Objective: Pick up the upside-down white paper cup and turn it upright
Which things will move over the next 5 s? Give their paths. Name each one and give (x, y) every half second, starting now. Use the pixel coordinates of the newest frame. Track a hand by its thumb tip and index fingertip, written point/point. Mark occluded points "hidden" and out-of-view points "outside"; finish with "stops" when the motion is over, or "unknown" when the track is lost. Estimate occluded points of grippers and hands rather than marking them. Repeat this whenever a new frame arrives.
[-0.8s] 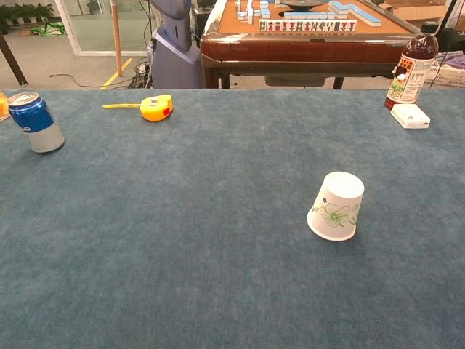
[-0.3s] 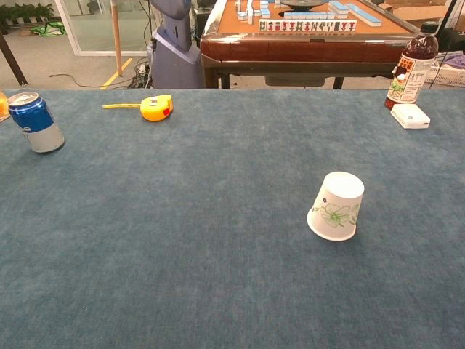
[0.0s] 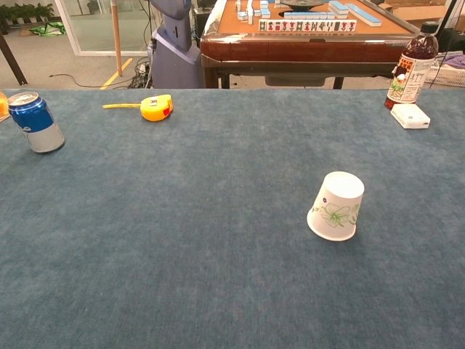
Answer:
white paper cup with floral print: (336, 207) (336, 207) (336, 207) (336, 207) (336, 207) (336, 207) (342, 204) (345, 189) (355, 186) (374, 199) (384, 204)
five-fingered robot hand: outside (458, 152)/(413, 117) (397, 180)/(355, 132) (357, 199)/(320, 151) (347, 210)/(313, 165) (345, 219)/(318, 180) (352, 216)/(334, 185) (357, 199)/(345, 169) (366, 196)/(354, 161) (385, 202)/(365, 150) (409, 197)/(373, 134)

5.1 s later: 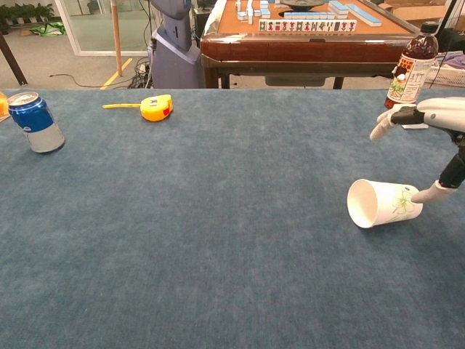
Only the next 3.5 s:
white paper cup with floral print: (384, 204) (384, 204) (382, 206) (371, 194) (367, 170) (365, 188) (371, 193) (371, 193)
five-fingered robot hand: (413, 199)/(372, 138) (401, 217)/(366, 164) (390, 229)/(362, 186) (370, 214)/(356, 178) (362, 181)/(362, 147) (361, 197)/(362, 162) (389, 204)/(379, 136) (464, 142)/(456, 86)

